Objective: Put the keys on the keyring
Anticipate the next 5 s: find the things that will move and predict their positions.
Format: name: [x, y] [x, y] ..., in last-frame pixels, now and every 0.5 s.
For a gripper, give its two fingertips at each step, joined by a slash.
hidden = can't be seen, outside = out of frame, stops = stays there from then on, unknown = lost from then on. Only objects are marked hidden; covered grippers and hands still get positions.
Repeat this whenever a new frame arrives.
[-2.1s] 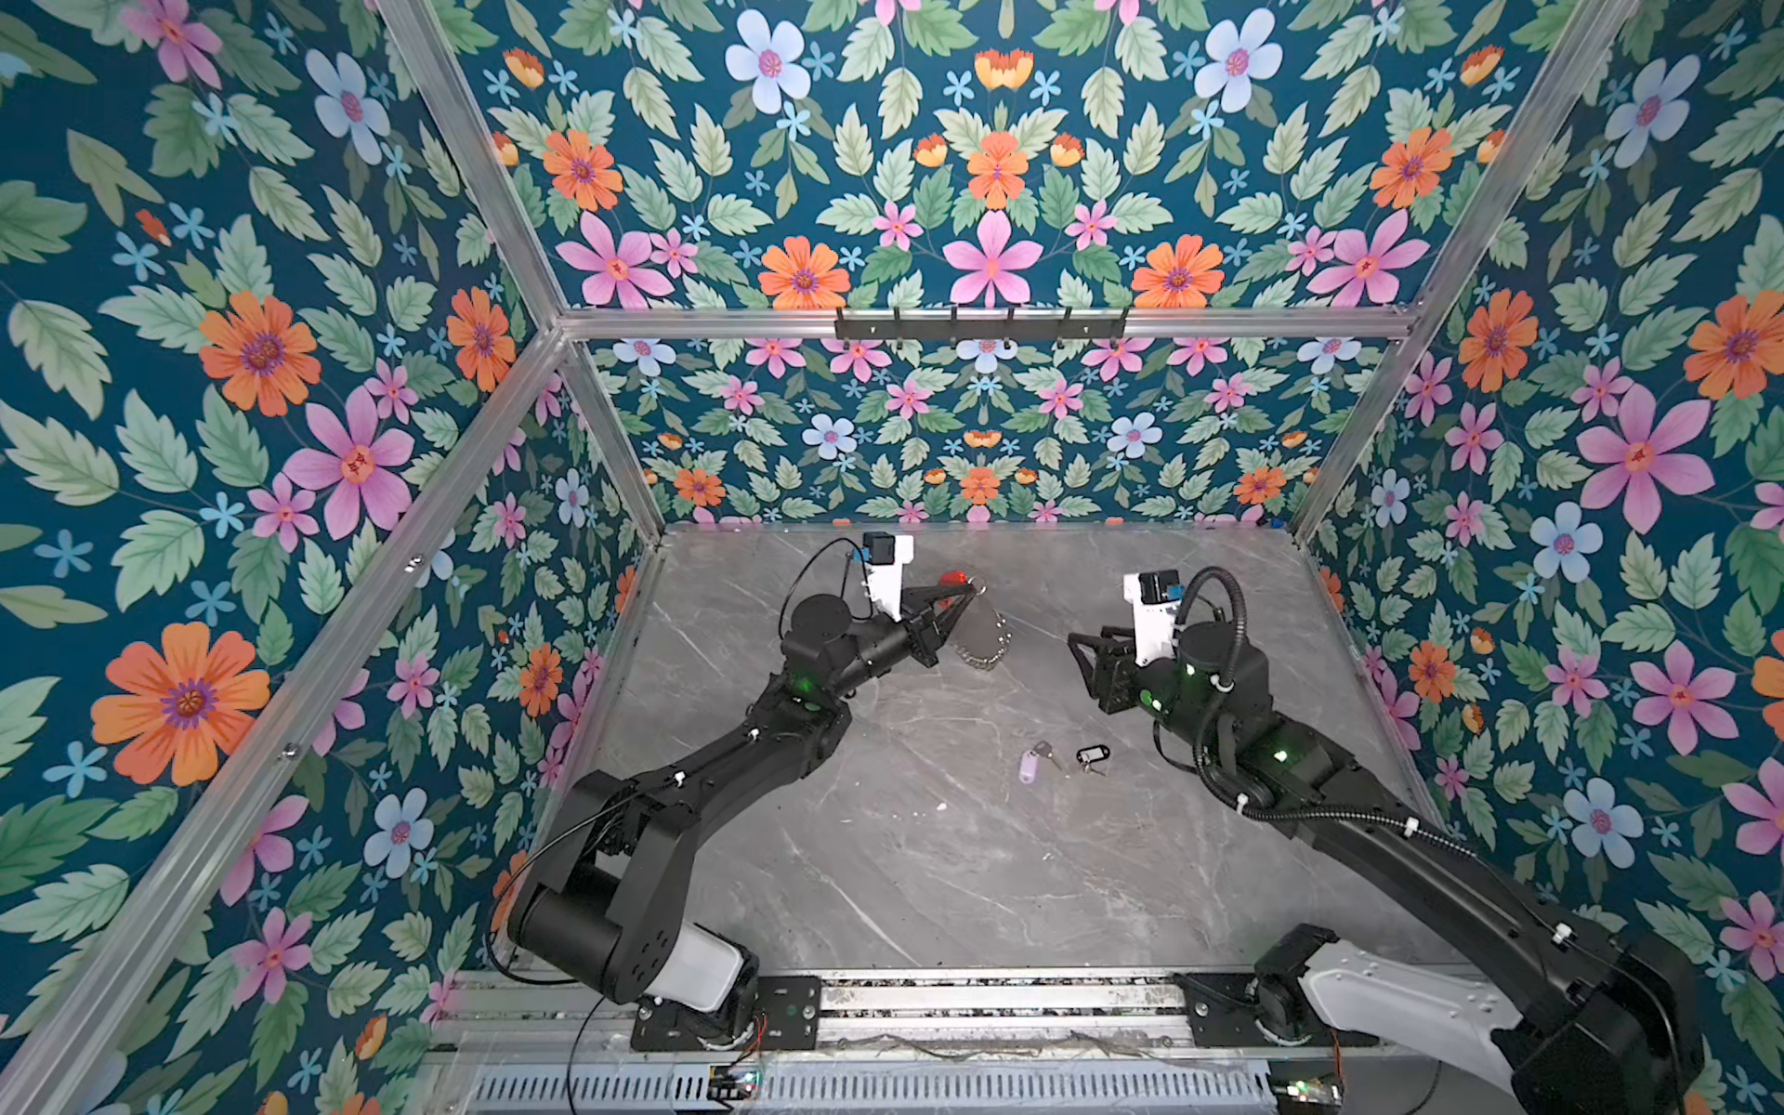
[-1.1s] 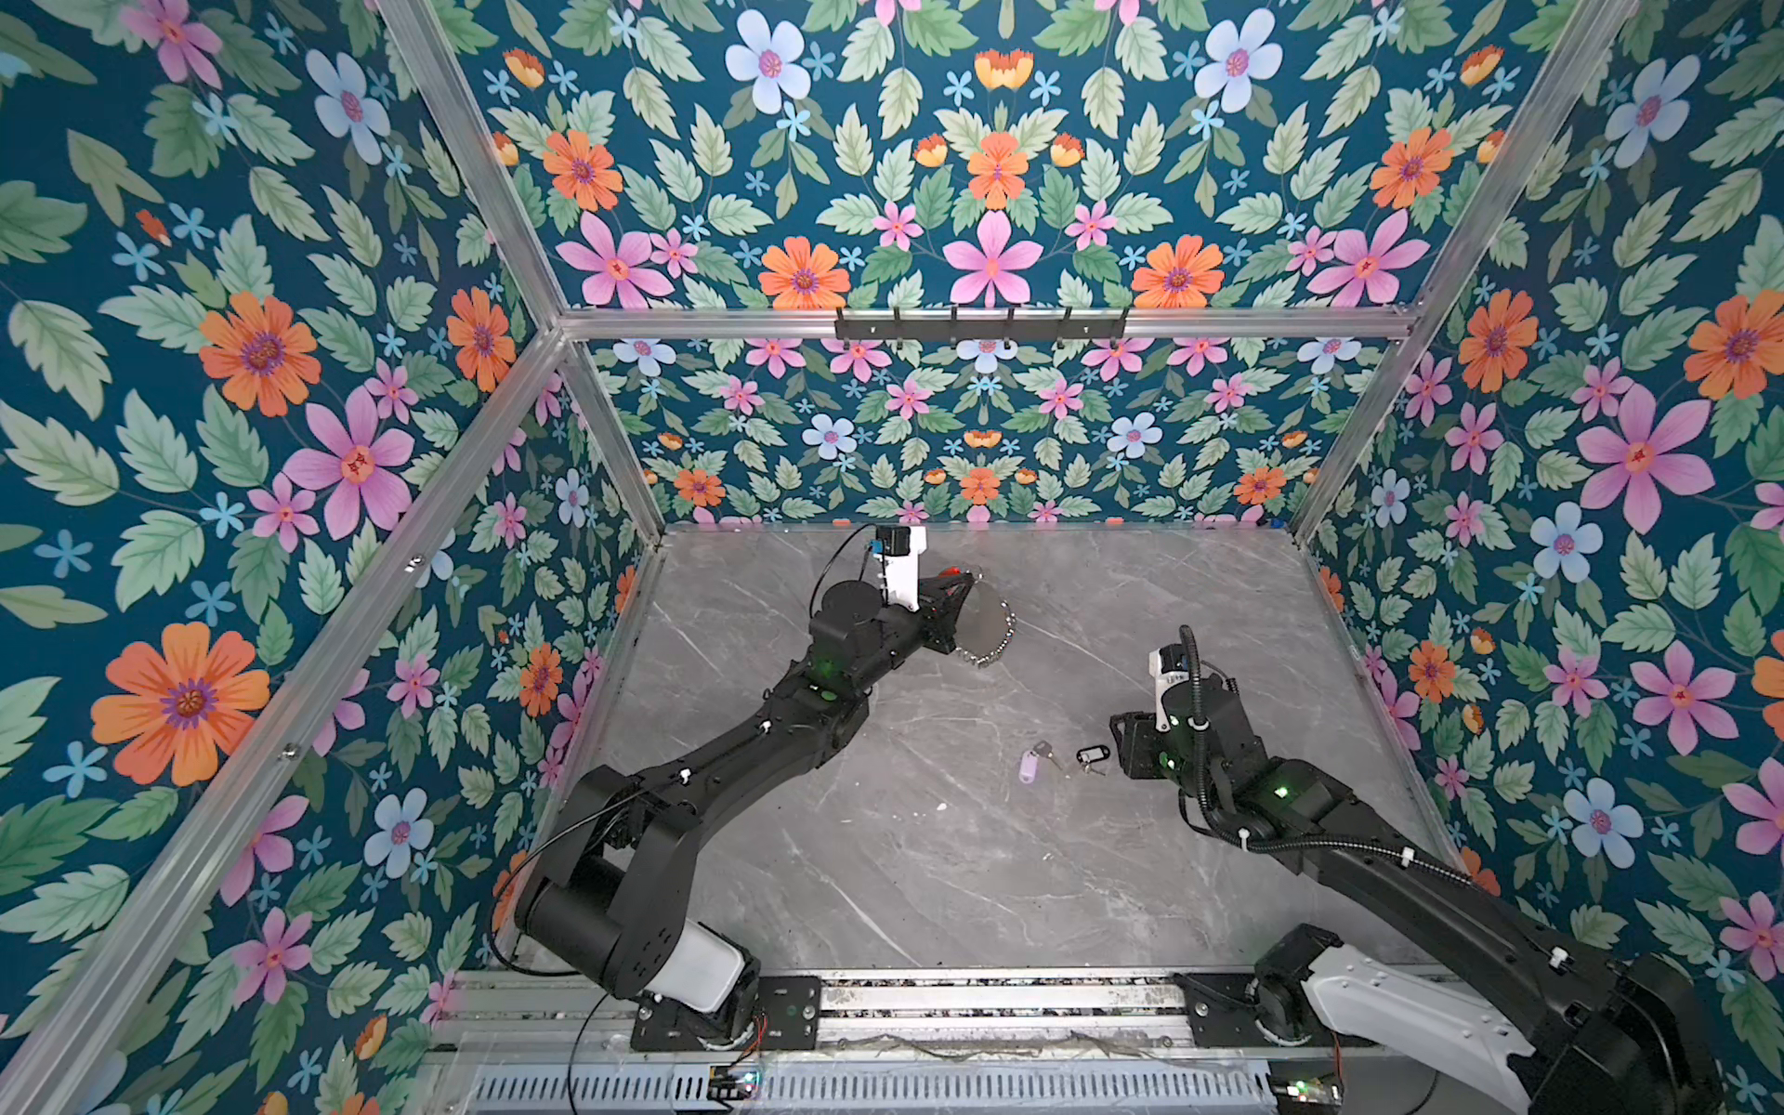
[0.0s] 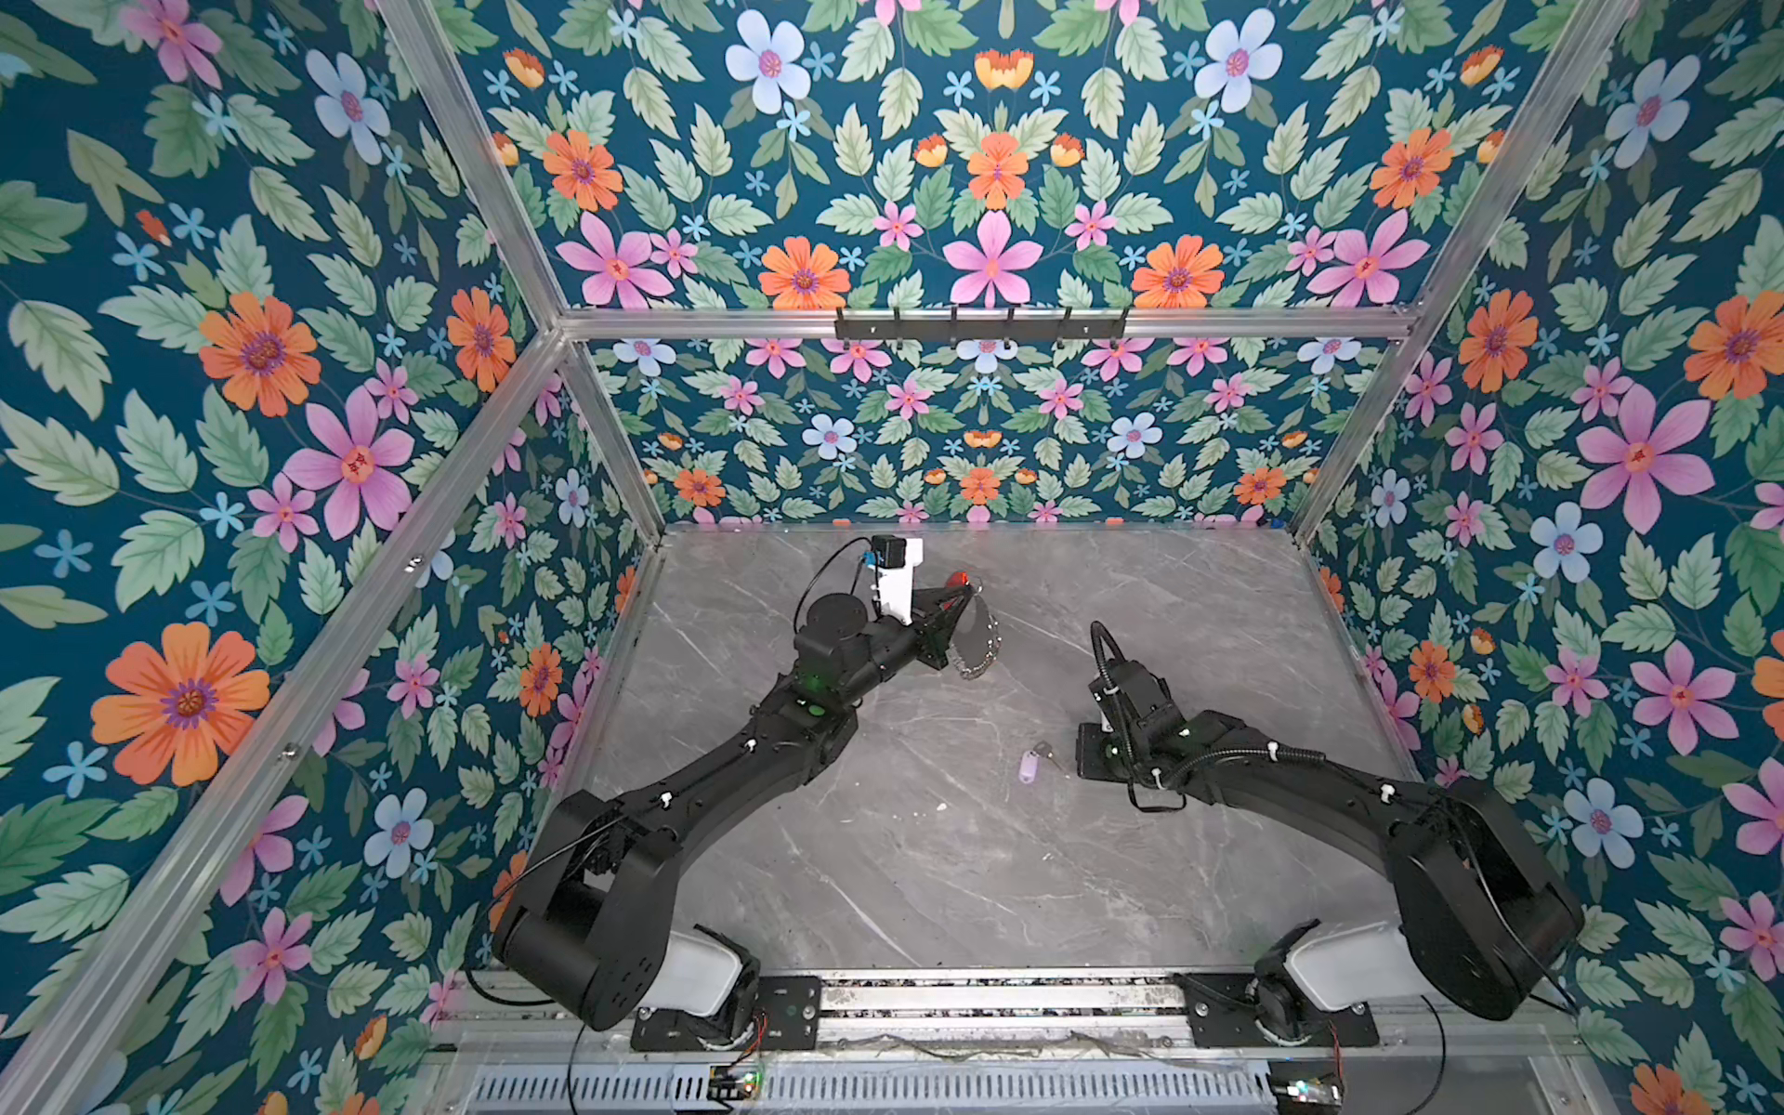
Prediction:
metal keyring holder with red handle: [970, 624] [976, 630] [976, 630] [978, 630] [977, 631] [976, 633] [976, 627] [973, 624] [984, 627] [1004, 647] [1010, 657]
key with black tag: hidden hidden hidden hidden hidden hidden hidden [1107, 683] [1084, 666] [1068, 668] [1056, 661]
robot's left gripper: [971, 591]/[971, 591] [971, 594]/[971, 594] [970, 595]/[970, 595] [973, 598]/[974, 598] [973, 597]/[974, 597] [975, 599]/[975, 599] [970, 593]/[970, 593] [969, 592]/[970, 593] [979, 593]/[980, 593] [1001, 614]/[1002, 615] [1006, 619]/[1006, 620]
robot's right gripper: [1082, 755]/[1091, 756] [1084, 759]/[1091, 760] [1081, 756]/[1092, 756] [1081, 758]/[1089, 758] [1084, 756]/[1090, 756] [1086, 761]/[1090, 761] [1089, 746]/[1089, 746] [1124, 680]/[1125, 680] [1100, 652]/[1100, 652] [1083, 659]/[1083, 659] [1073, 646]/[1073, 646]

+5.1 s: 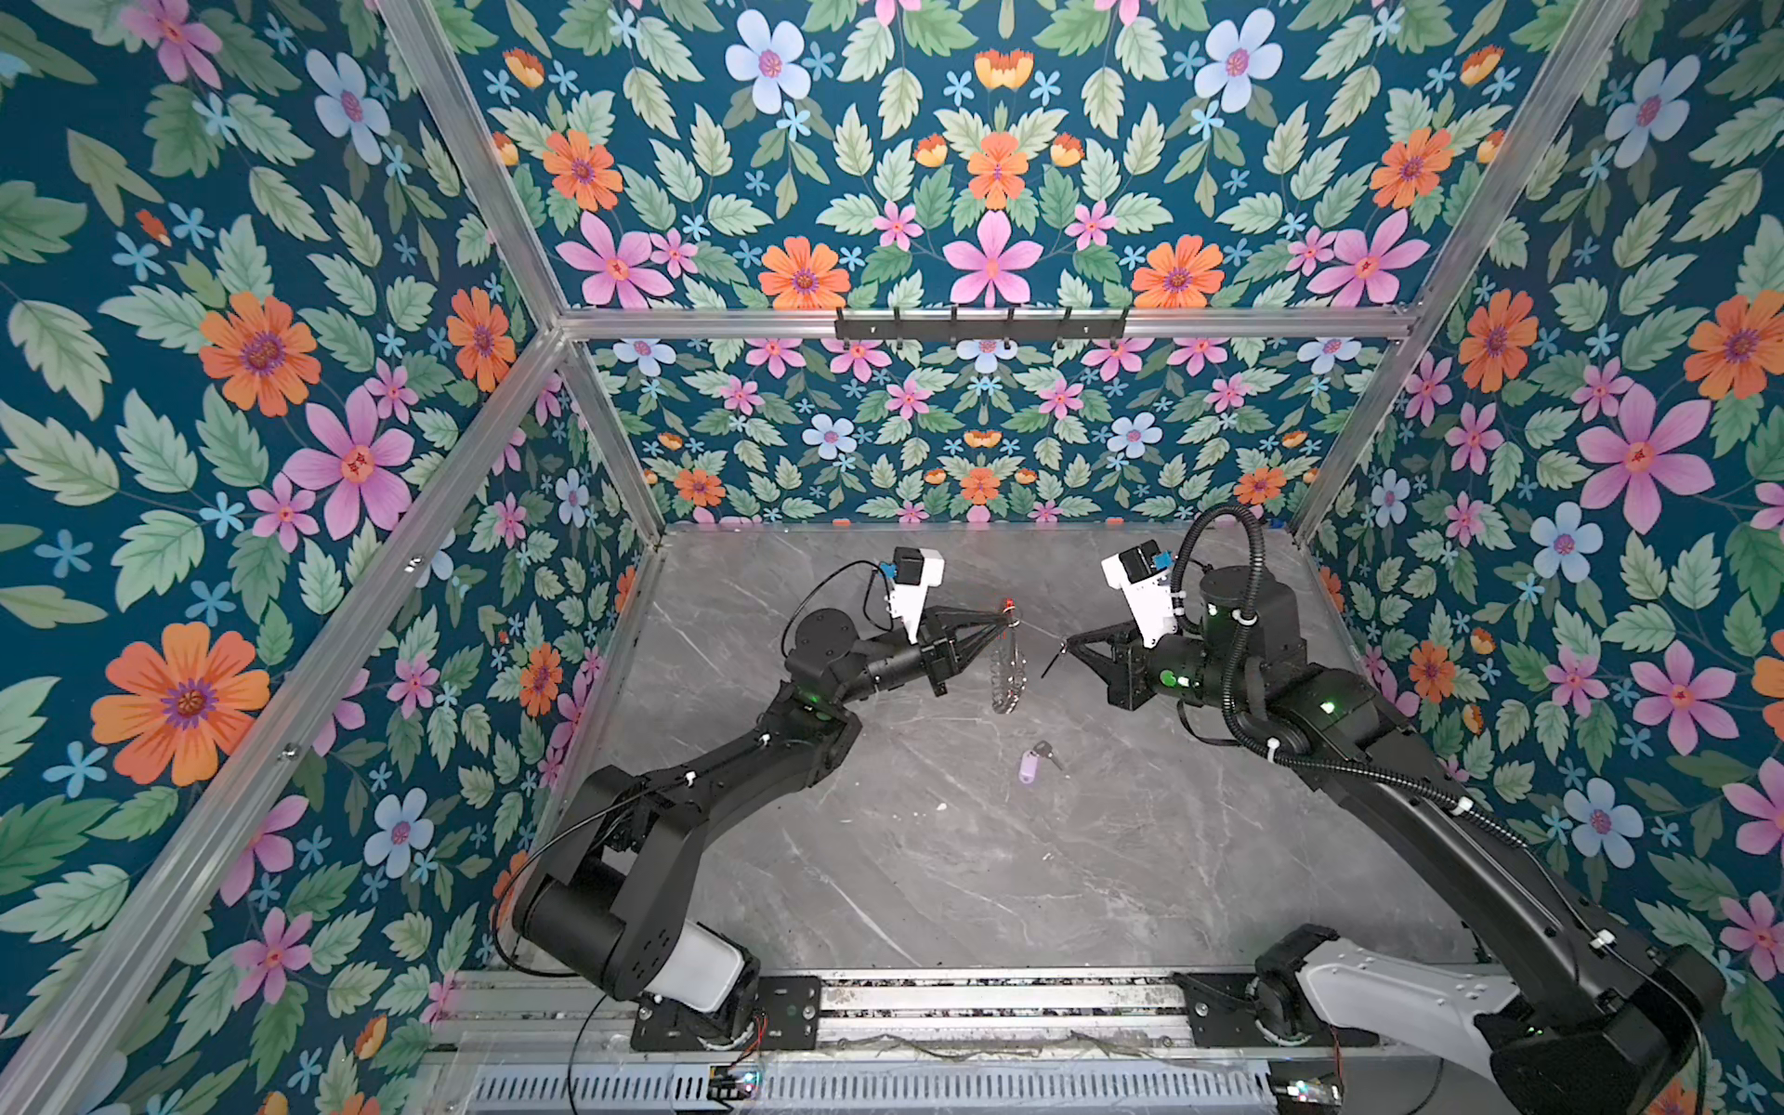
key with black tag: [1054, 658] [1056, 639] [1043, 632] [1033, 629] [1025, 624] stops
robot's right gripper: [1070, 643]/[1071, 642] [1073, 626]/[1074, 625] [1059, 613]/[1060, 613] [1039, 612]/[1039, 611] [1027, 608]/[1028, 608] [1035, 602]/[1036, 602] [1037, 617]/[1038, 617] [1036, 617]/[1037, 617] [1041, 601]/[1060, 594] [1023, 597]/[1036, 591] [1022, 600]/[1023, 600]

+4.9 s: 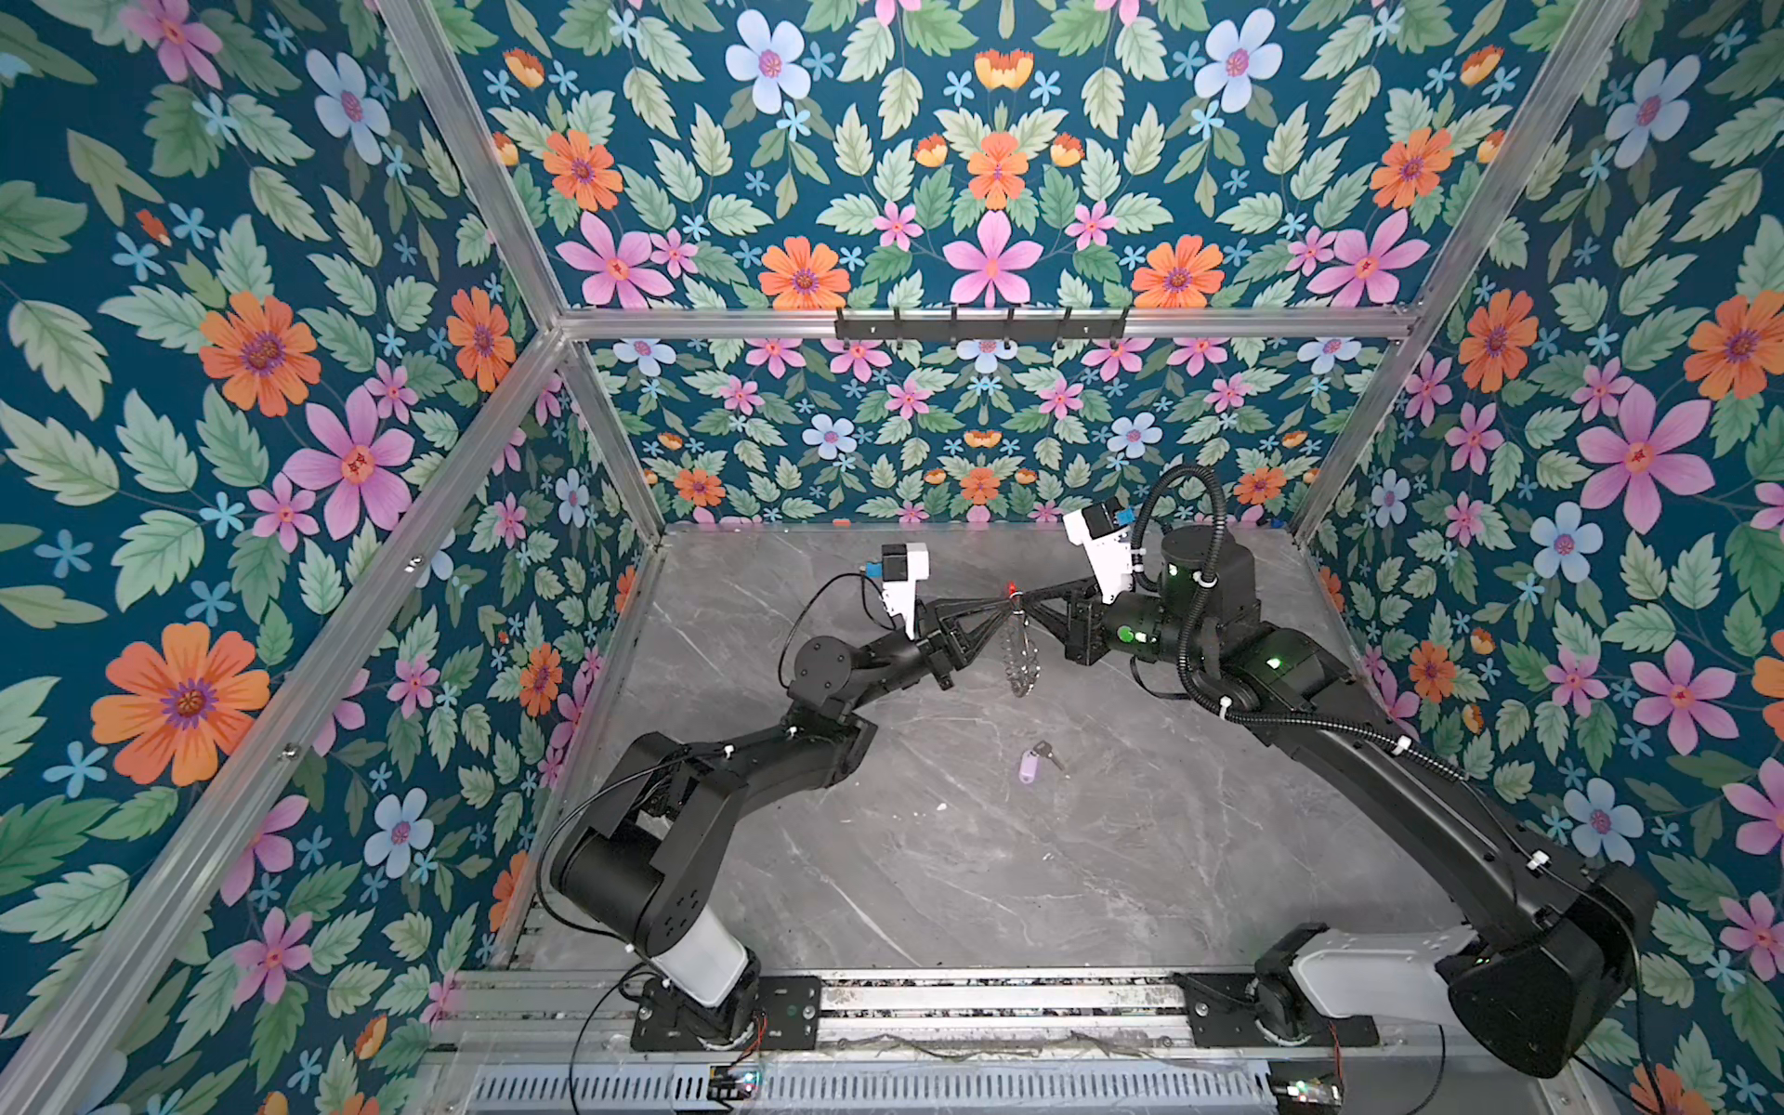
key with black tag: [1017, 622] [1017, 624] [1031, 634] [1035, 643] [1024, 652] [1019, 651] [1025, 657] [1027, 657] [1028, 646] [1023, 633] [1023, 633]
robot's left gripper: [1011, 604]/[1011, 604] [1008, 600]/[1008, 600] [1005, 605]/[1014, 619] [1009, 629]/[1016, 646] [1010, 616]/[1016, 635] [1015, 622]/[1019, 636] [1018, 629]/[1018, 630] [1018, 642]/[1019, 643] [1020, 625]/[1020, 626] [1019, 614]/[1019, 615] [1019, 610]/[1019, 611]

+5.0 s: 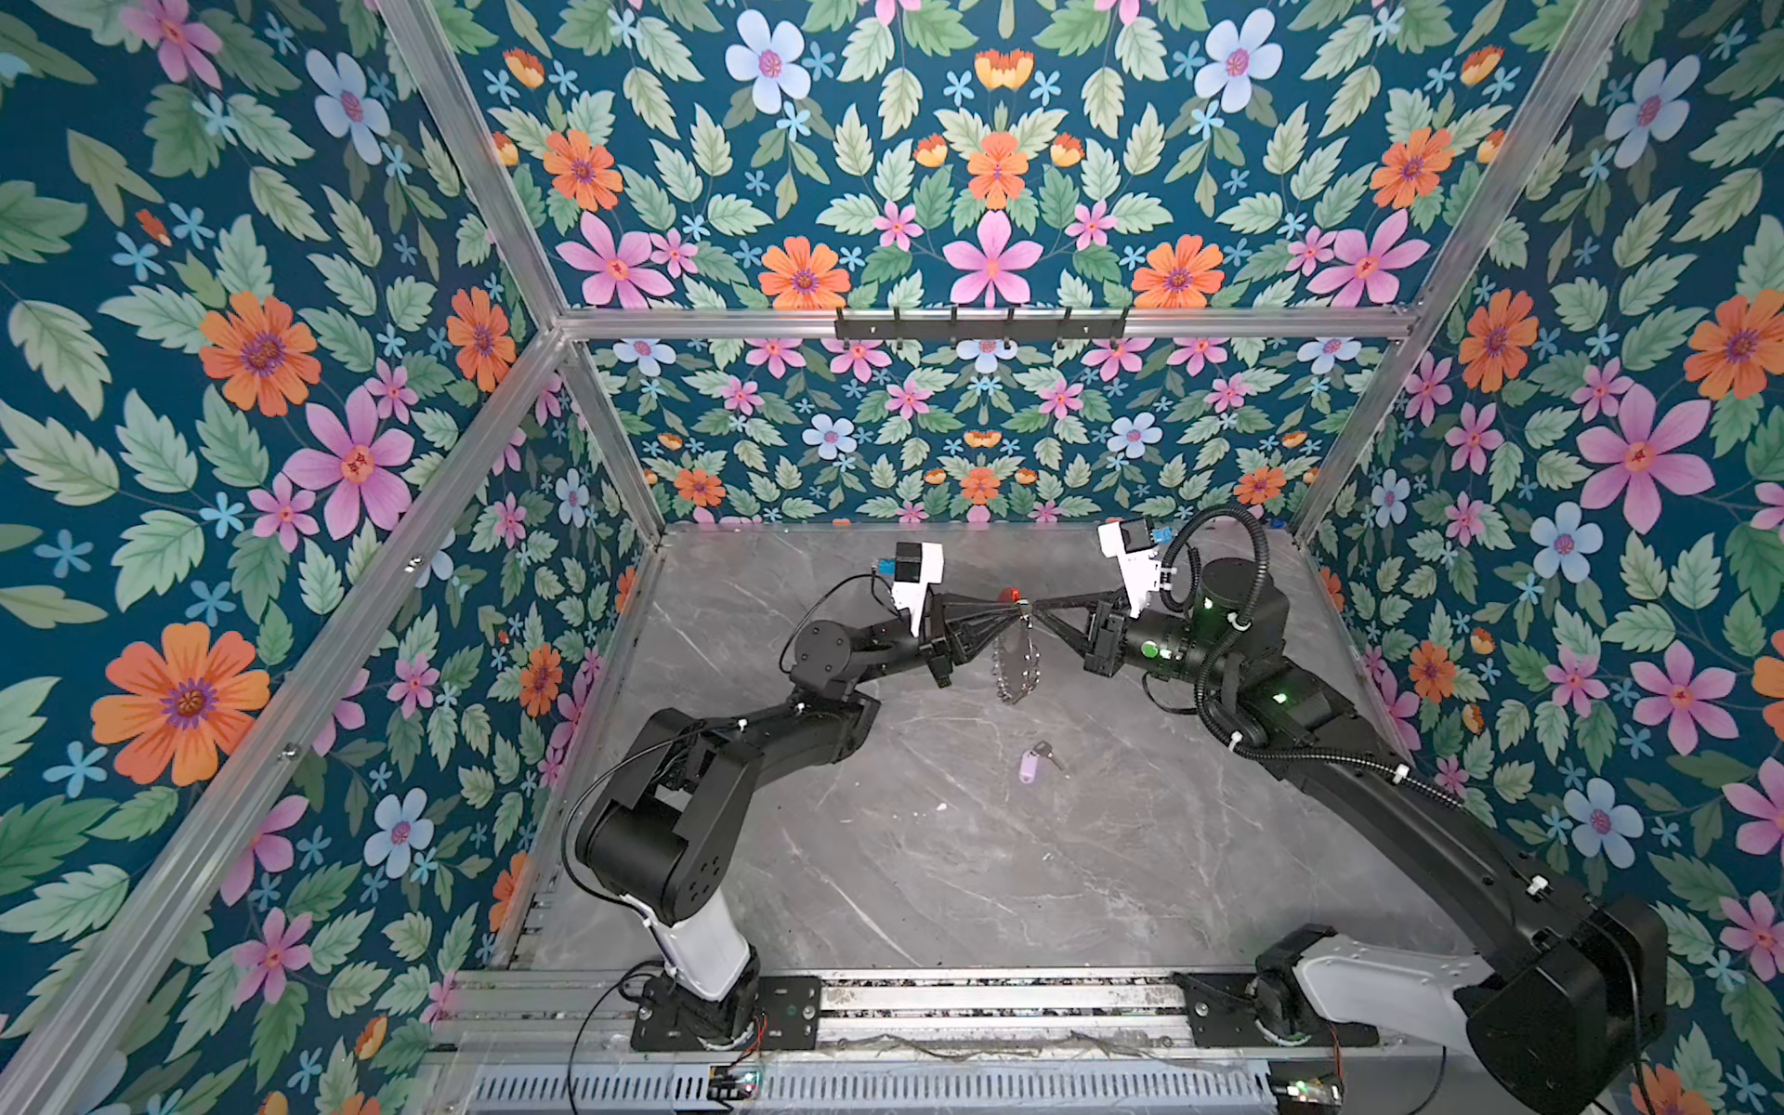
key with black tag: [1023, 633] [1023, 633] [1023, 633] [1032, 633] [1031, 629] [1027, 627] [1030, 627] [1033, 627] [1036, 647] [1028, 663] [1024, 669]
robot's left gripper: [1019, 610]/[1019, 611] [1017, 603]/[1018, 604] [1020, 599]/[1020, 599] [1021, 600]/[1021, 601] [1023, 603]/[1023, 603] [1025, 599]/[1025, 599] [1024, 594]/[1024, 594] [1019, 597]/[1021, 608] [1011, 615]/[1016, 634] [1017, 630]/[1021, 651] [1021, 642]/[1022, 653]
robot's right gripper: [1035, 607]/[1036, 606] [1034, 613]/[1034, 613] [1036, 612]/[1036, 612] [1049, 605]/[1053, 603] [1034, 596]/[1040, 593] [1032, 602]/[1036, 600] [1031, 596]/[1032, 596] [1037, 596]/[1037, 595] [1042, 619]/[1042, 619] [1025, 645]/[1026, 645] [1023, 648]/[1023, 647]

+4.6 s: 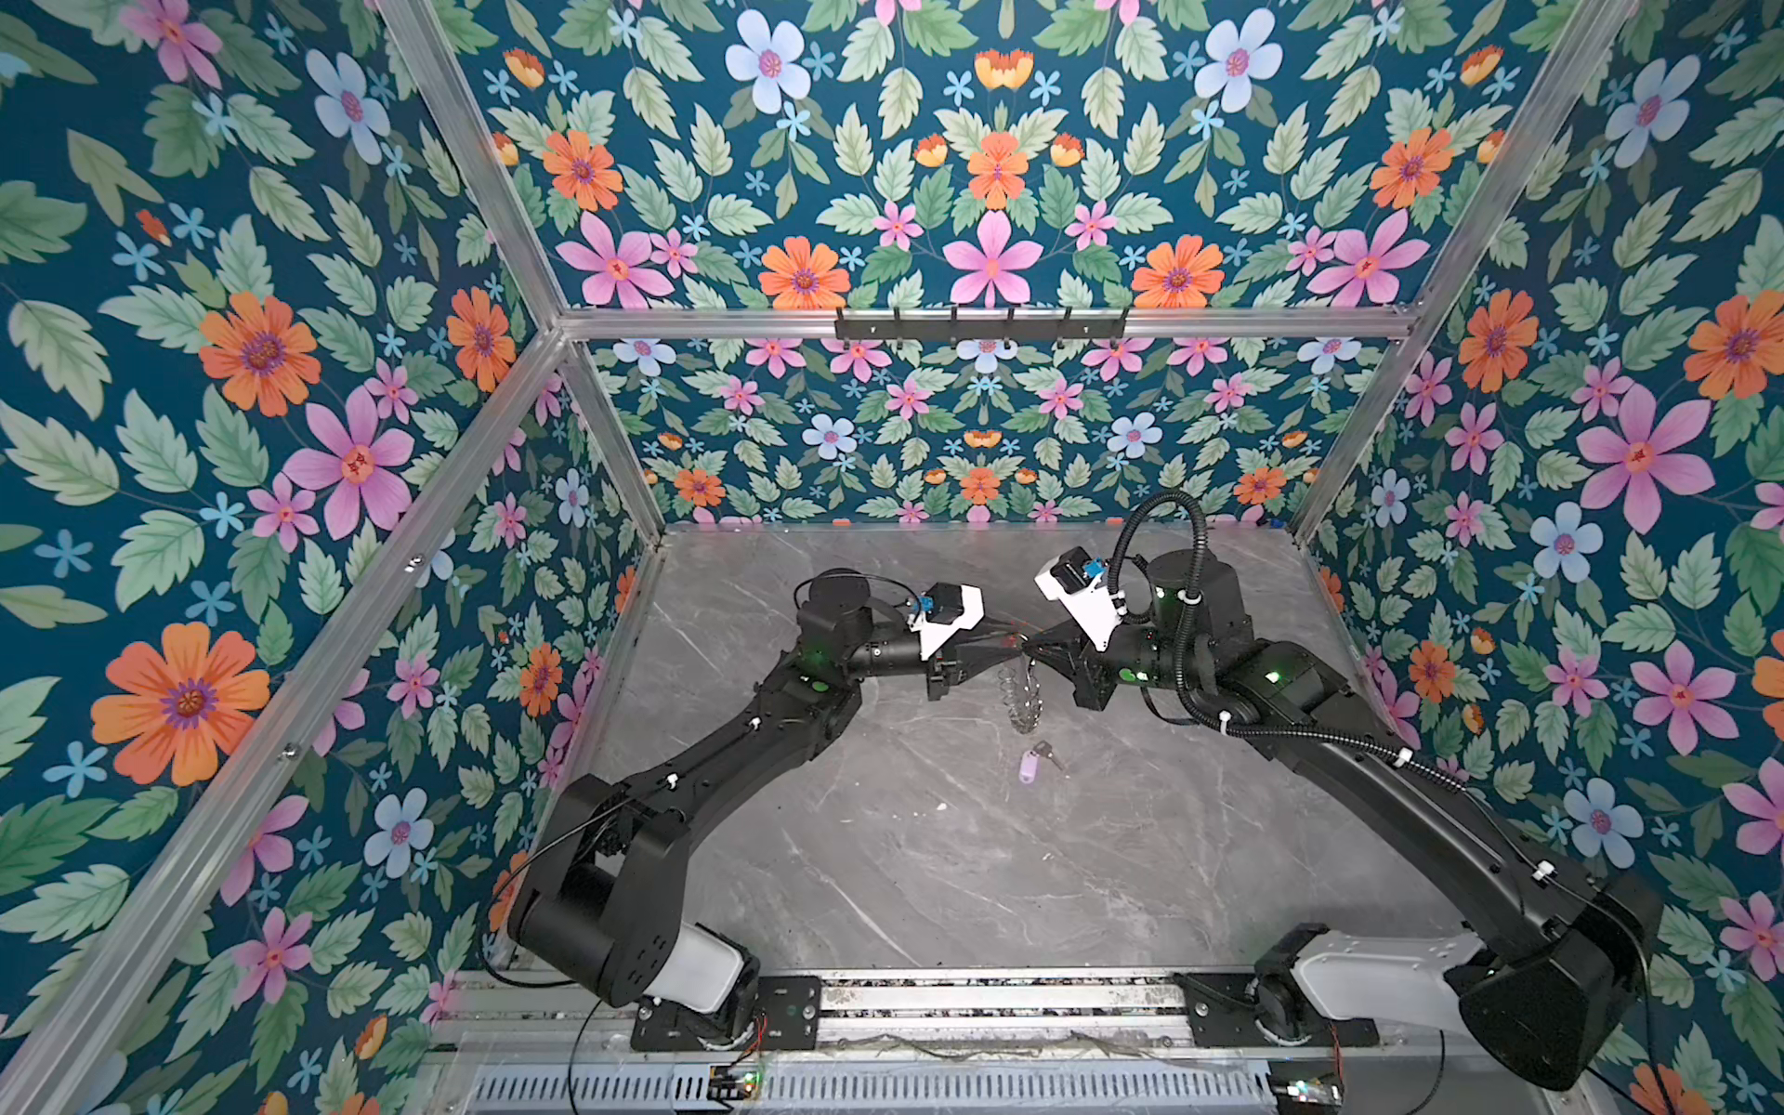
metal keyring holder with red handle: [1023, 680] [1021, 682] [1017, 688] [1013, 668] [1015, 652] [1014, 649] [1008, 645] [1011, 642] [1020, 644] [1004, 639] [1021, 644]
key with black tag: [1026, 666] [1024, 670] [1025, 670] [1024, 652] [1026, 638] [1026, 632] [1021, 626] [1020, 627] [1020, 630] [1013, 630] [1031, 636]
robot's left gripper: [1019, 632]/[1022, 652] [1020, 644]/[1021, 652] [1021, 647]/[1021, 648] [1019, 632]/[1019, 633] [1016, 609]/[1016, 609] stops
robot's right gripper: [1025, 646]/[1025, 645] [1023, 648]/[1023, 648] [1025, 650]/[1026, 649] [1051, 622]/[1064, 613] [1044, 610]/[1053, 604] [1034, 602]/[1038, 599] [1031, 600]/[1034, 598] [1032, 599]/[1032, 599] [1029, 602]/[1029, 602] [1019, 607]/[1020, 606] [1043, 604]/[1049, 599]

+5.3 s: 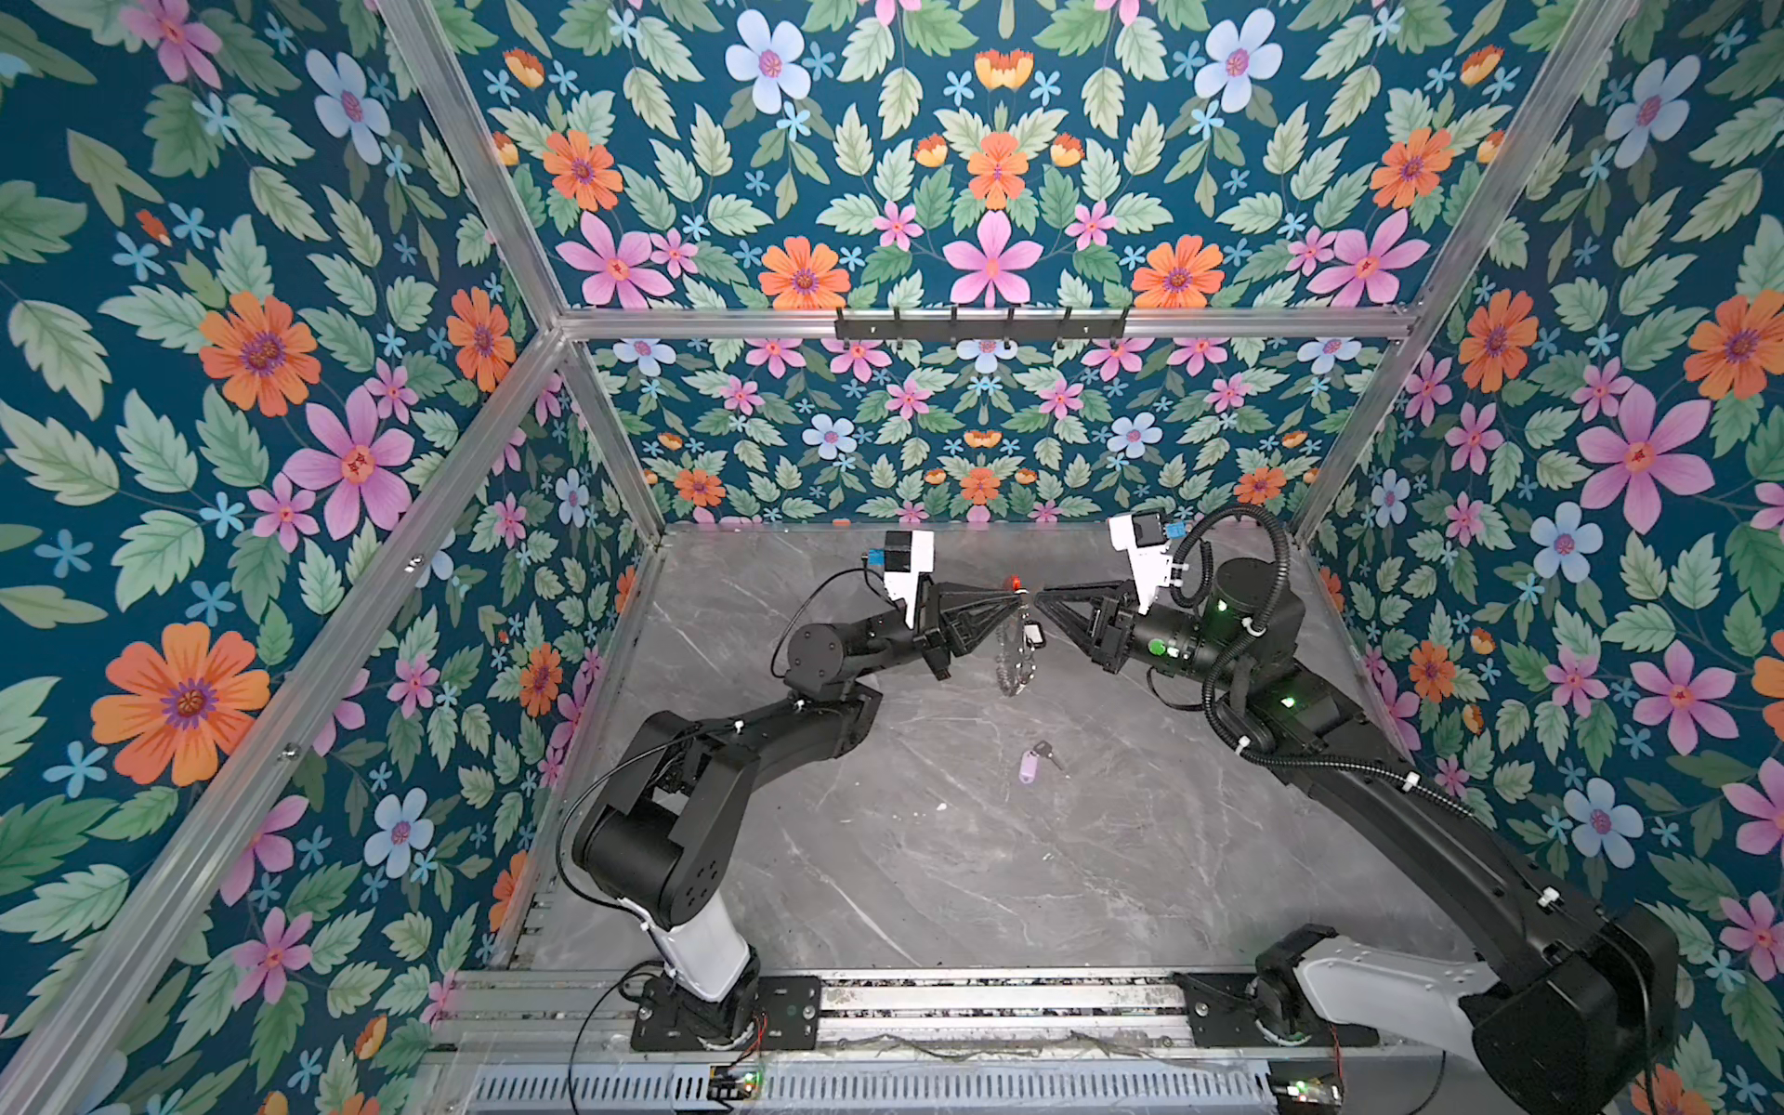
robot's left gripper: [1019, 598]/[1019, 598] [1020, 598]/[1020, 599] [1020, 600]/[1020, 601] [1019, 599]/[1019, 600] [1018, 598]/[1019, 598] [991, 610]/[995, 625] [1001, 618]/[1004, 633] [1005, 629]/[1008, 645] [1007, 639]/[1007, 641] [1007, 643]/[1007, 643] [1008, 628]/[1008, 628]
robot's right gripper: [1038, 597]/[1043, 593] [1029, 595]/[1034, 592] [1041, 600]/[1048, 594] [1029, 597]/[1030, 596] [1028, 596]/[1028, 596] [1040, 600]/[1040, 600] [1029, 637]/[1030, 637] [1012, 639]/[1012, 639] [1008, 637]/[1008, 637] [1025, 627]/[1040, 613] [1039, 617]/[1048, 608]

